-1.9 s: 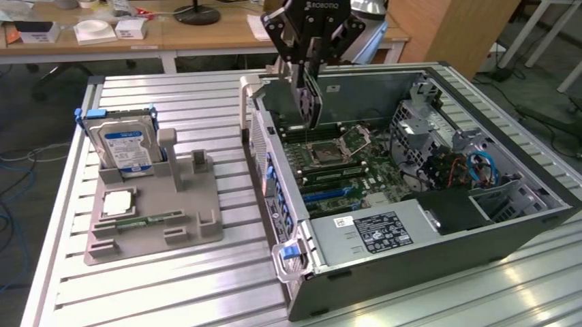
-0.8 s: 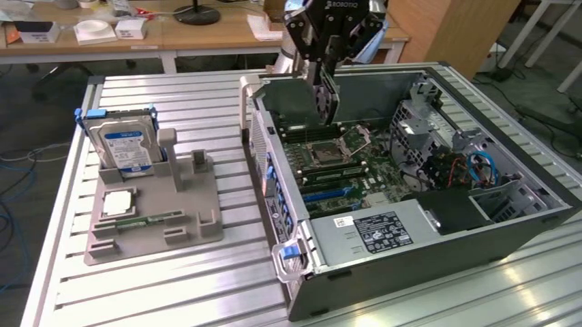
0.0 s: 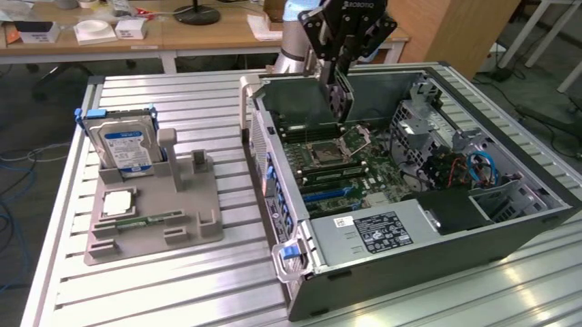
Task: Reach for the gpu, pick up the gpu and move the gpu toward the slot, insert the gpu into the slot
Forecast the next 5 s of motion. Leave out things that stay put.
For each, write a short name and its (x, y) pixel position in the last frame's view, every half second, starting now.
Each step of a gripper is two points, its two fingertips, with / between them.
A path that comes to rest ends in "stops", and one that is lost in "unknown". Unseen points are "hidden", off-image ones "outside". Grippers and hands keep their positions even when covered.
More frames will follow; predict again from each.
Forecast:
graphics card: (336, 89) (343, 88) (348, 87) (354, 86) (360, 85) (366, 84) stops
gripper: (337, 81)/(327, 82) (344, 80)/(335, 81) (350, 80)/(340, 80) (356, 79)/(347, 80) (362, 79)/(353, 79) (369, 78)/(360, 79) stops

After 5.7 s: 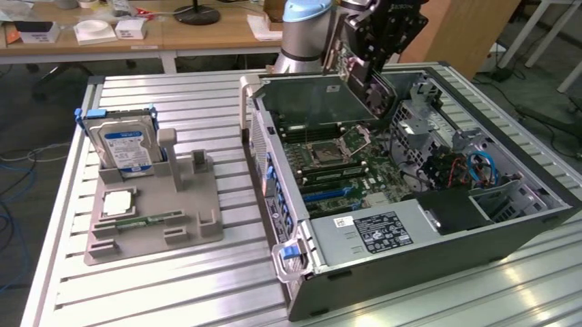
graphics card: (367, 84) (366, 84) (364, 84) (363, 84) (362, 84) (360, 84) (359, 84) (358, 84) stops

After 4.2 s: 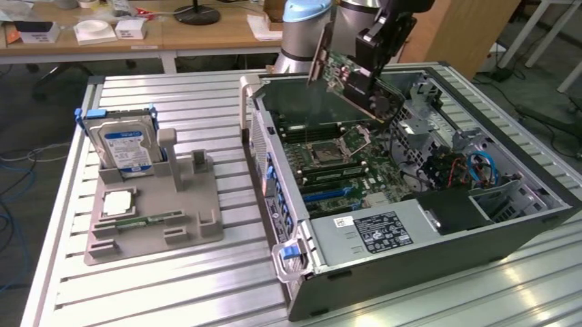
graphics card: (356, 84) (355, 85) (354, 86) (353, 86) (352, 87) (351, 88) (350, 88) (350, 90) (349, 91) (348, 93) (347, 96)

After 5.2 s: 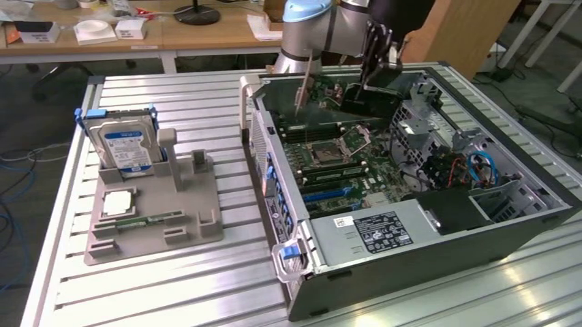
graphics card: (346, 97) (348, 101) (348, 104) (348, 108) (348, 113) (348, 117) (347, 121) (346, 126) (346, 131) (345, 137) (343, 143)
gripper: (360, 93)/(361, 100) (361, 96)/(364, 102) (361, 98)/(364, 104) (359, 100)/(363, 107) (358, 102)/(363, 109) (360, 105)/(364, 112) (358, 110)/(363, 117) (357, 115)/(361, 122) (358, 121)/(361, 128) (357, 128)/(361, 135) (356, 133)/(360, 140)

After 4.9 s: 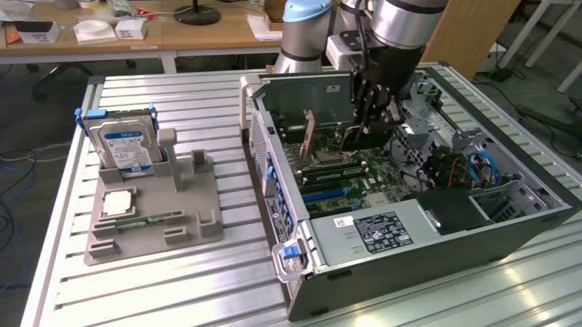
graphics card: (344, 142) (343, 146) (341, 151) (340, 155) (339, 157) (338, 159) (338, 161) (336, 163) (336, 165) (335, 167) (334, 169)
gripper: (356, 132)/(360, 139) (355, 137)/(359, 144) (354, 142)/(357, 149) (349, 147)/(352, 153) (347, 149)/(350, 156) (346, 152)/(350, 158) (346, 154)/(349, 161) (344, 155)/(347, 162) (345, 157)/(348, 164) (344, 158)/(348, 165) (342, 161)/(345, 168)

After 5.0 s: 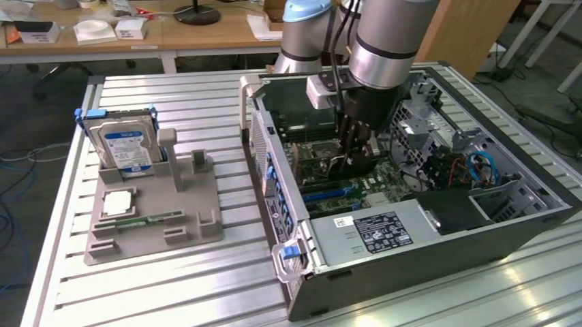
graphics card: (334, 169) (332, 172) (332, 174) (331, 176) (330, 177) stops
gripper: (342, 161)/(345, 168) (340, 165)/(344, 172) (338, 167)/(341, 174) (337, 168)/(341, 175) (337, 169)/(340, 176) (337, 171)/(340, 178) (337, 171)/(341, 178) (340, 171)/(343, 178) (340, 172)/(343, 179) (336, 173)/(340, 180) (335, 173)/(339, 180)

